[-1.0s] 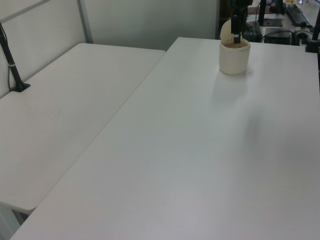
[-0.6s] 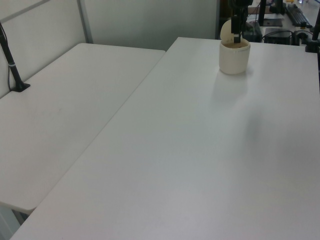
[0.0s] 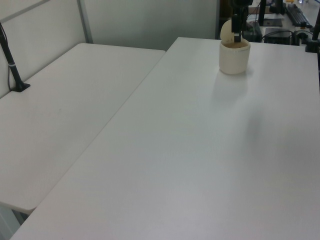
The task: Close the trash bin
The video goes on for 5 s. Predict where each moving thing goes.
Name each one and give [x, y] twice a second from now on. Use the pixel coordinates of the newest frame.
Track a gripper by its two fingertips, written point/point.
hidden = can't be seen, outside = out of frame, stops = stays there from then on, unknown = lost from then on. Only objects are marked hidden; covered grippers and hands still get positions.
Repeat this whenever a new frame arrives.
gripper: [243, 31]/[238, 42] [244, 28]/[239, 39] [241, 29]/[237, 38] [239, 36]/[239, 37] [236, 36]/[236, 36] [234, 20]/[234, 20] [225, 15]/[225, 15] [221, 15]/[221, 15] [221, 19]/[221, 19] [225, 19]/[224, 19] [225, 26]/[225, 26]

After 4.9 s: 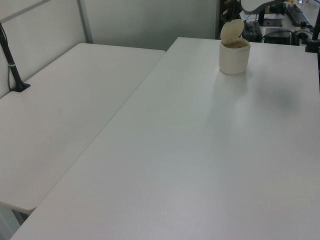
small cream lidded trash bin: [234, 49] [234, 53] [234, 56] stops
gripper: [225, 24]/[225, 24] [228, 35]/[228, 35] [231, 43]/[231, 43] [233, 47]/[233, 47] [230, 48]/[230, 48] [229, 48]/[229, 48] [222, 44]/[222, 44] [226, 40]/[226, 40] [232, 34]/[232, 34] [239, 36]/[236, 39] [240, 32]/[233, 41]

